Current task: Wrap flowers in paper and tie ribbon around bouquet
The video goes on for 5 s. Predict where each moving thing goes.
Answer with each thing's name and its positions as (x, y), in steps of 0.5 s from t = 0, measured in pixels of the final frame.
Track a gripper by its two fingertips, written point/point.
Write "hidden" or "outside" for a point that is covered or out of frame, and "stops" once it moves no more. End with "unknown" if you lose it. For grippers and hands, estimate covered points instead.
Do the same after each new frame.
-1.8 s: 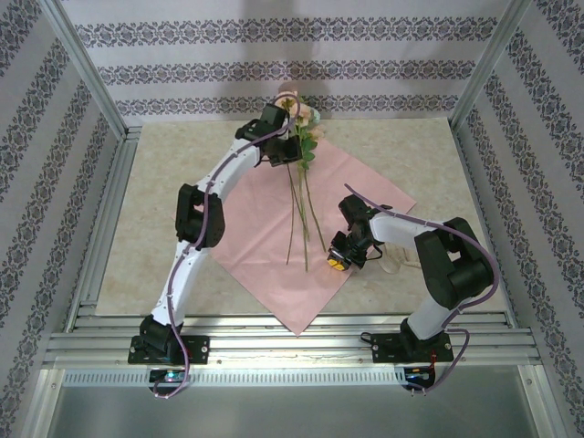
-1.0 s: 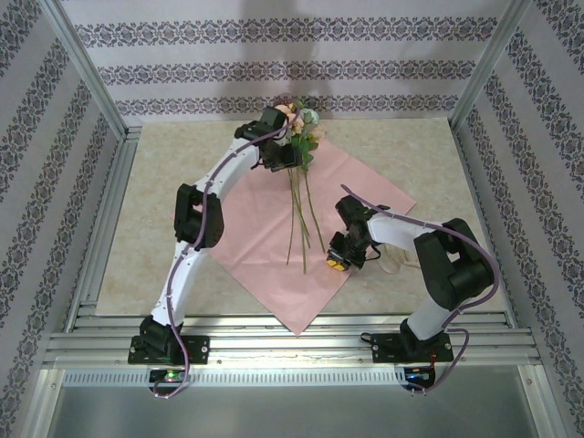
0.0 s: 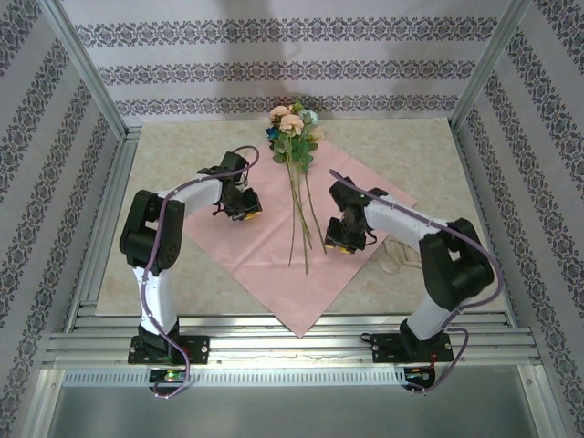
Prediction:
robot's left gripper: (253, 214)/(257, 212) (247, 225)/(249, 224) (238, 228)/(238, 228) (238, 227)/(238, 227) (230, 224)/(238, 219) (215, 263)/(228, 249) (228, 277)/(239, 261) (236, 277)/(241, 270) (239, 274)/(239, 274) (239, 268)/(239, 268) (239, 261)/(239, 261)
robot's right gripper: (331, 246)/(340, 249) (279, 286)/(293, 277) (255, 306)/(265, 292) (260, 298)/(265, 292) (263, 289)/(263, 288) (259, 287)/(259, 287) (259, 286)/(259, 286) (255, 285)/(255, 284) (260, 274)/(271, 265) (291, 252)/(301, 239) (310, 270)/(316, 247)

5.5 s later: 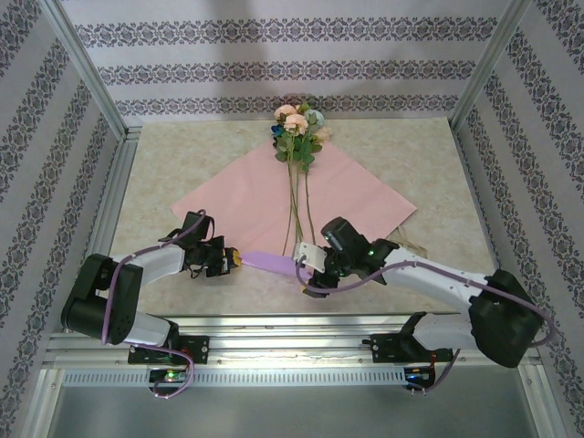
robot's left gripper: (239, 261)/(239, 260) (239, 264)/(238, 255) (224, 262)/(226, 241) (232, 254)/(239, 237) (252, 250)/(258, 238) (248, 254)/(254, 246) (247, 255)/(253, 249) stops
robot's right gripper: (303, 287)/(307, 265) (298, 264)/(298, 263) (291, 242)/(291, 242) (288, 230)/(288, 230) (288, 229)/(288, 229) (290, 229)/(290, 229) (312, 213)/(326, 208) (313, 254)/(324, 265) (317, 262)/(327, 276) (312, 234)/(326, 239) (314, 256)/(316, 256)

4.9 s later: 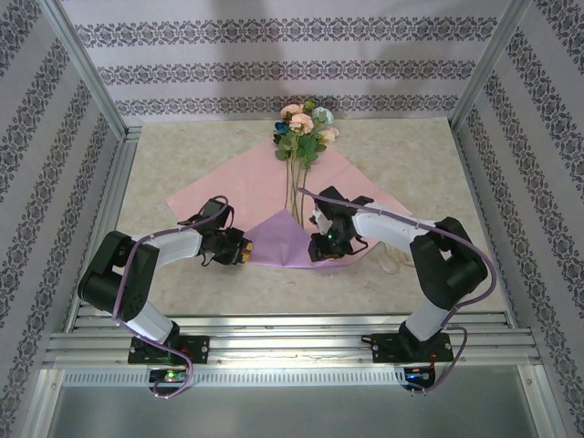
robot's left gripper: (247, 256)/(250, 250) (233, 264)/(241, 246) (241, 273)/(248, 255) (240, 268)/(243, 259) (241, 265)/(241, 265) (243, 265)/(243, 265) (245, 266)/(245, 266) (245, 266)/(245, 266) (242, 263)/(242, 263) stops
robot's right gripper: (314, 260)/(322, 259) (313, 247)/(314, 247) (317, 245)/(318, 245) (325, 249)/(325, 249) (331, 239)/(340, 243) (303, 263)/(315, 275) (273, 265)/(278, 280) (270, 263)/(270, 268) (274, 260)/(276, 268) (282, 256)/(284, 265) (287, 263)/(287, 263)

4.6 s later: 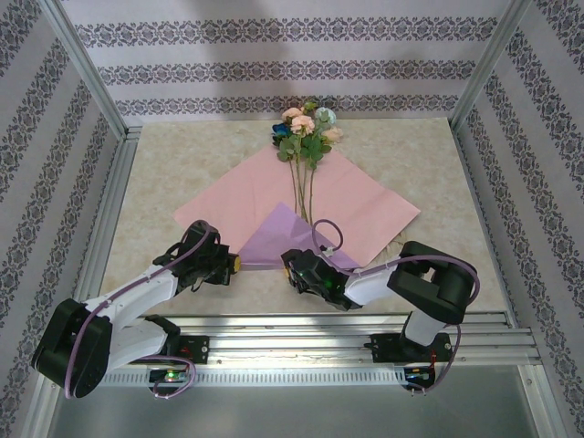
robot's left gripper: (238, 262)/(238, 262) (237, 263)/(237, 263) (237, 277)/(242, 256) (255, 278)/(259, 264) (259, 271)/(259, 271) (257, 263)/(257, 263) (252, 269)/(252, 269) (251, 271)/(251, 271) (243, 273)/(245, 264) (229, 269)/(229, 269) (228, 268)/(228, 268)
robot's right gripper: (284, 256)/(287, 264) (287, 263)/(287, 263) (289, 262)/(289, 262) (288, 262)/(288, 263) (296, 257)/(300, 269) (319, 252)/(325, 268) (347, 259)/(353, 270) (351, 266)/(351, 267) (351, 261)/(352, 261) (351, 264)/(351, 264) (350, 244)/(358, 252)

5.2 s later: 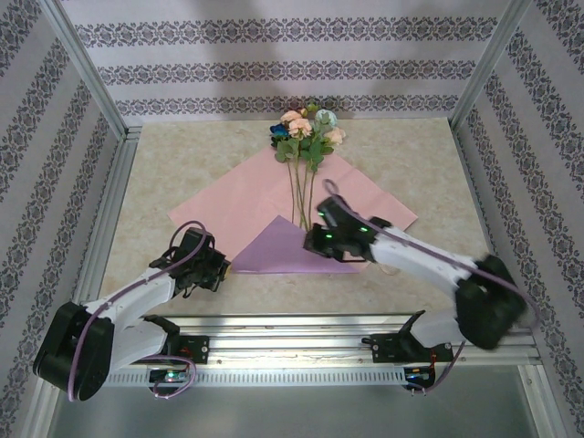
pink and purple wrapping paper: (294, 210) (294, 212) (299, 211) (306, 210) (314, 212) (319, 213) (321, 212) (323, 211) stops
robot's left gripper: (228, 268)/(228, 268) (228, 265)/(228, 265) (245, 253)/(245, 253) (262, 252)/(262, 252) (273, 246)/(273, 246) (287, 248)/(287, 248) (303, 245)/(303, 245) (306, 245)/(306, 245) (309, 248)/(309, 248) (302, 249)/(312, 249) (270, 234)/(280, 229)
robot's right gripper: (307, 245)/(311, 247) (264, 266)/(265, 266) (262, 267)/(263, 267) (261, 267)/(264, 268) (280, 247)/(285, 250) (297, 264)/(297, 264) (301, 259)/(305, 262) (322, 222)/(332, 232) (313, 221)/(320, 230) (320, 232)/(320, 233) (323, 237)/(323, 237)

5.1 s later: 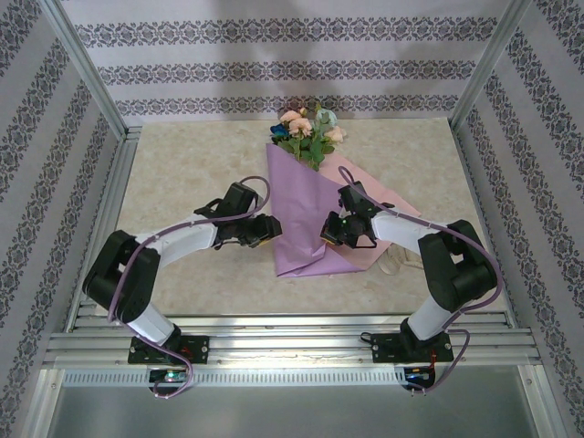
robot's left gripper: (270, 237)/(280, 233) (271, 248)/(281, 242) (273, 249)/(282, 244) (277, 251)/(277, 250) (277, 251)/(278, 251) (281, 248)/(281, 248) (282, 248)/(282, 248) (281, 247)/(281, 247) (279, 245)/(279, 245) (274, 251)/(282, 240) (283, 239)/(283, 239)
robot's right gripper: (323, 237)/(324, 237) (324, 239)/(324, 239) (324, 242)/(325, 242) (324, 243)/(325, 243) (326, 231)/(337, 238) (294, 264)/(303, 278) (285, 262)/(289, 277) (289, 262)/(291, 271) (289, 264)/(289, 264) stops

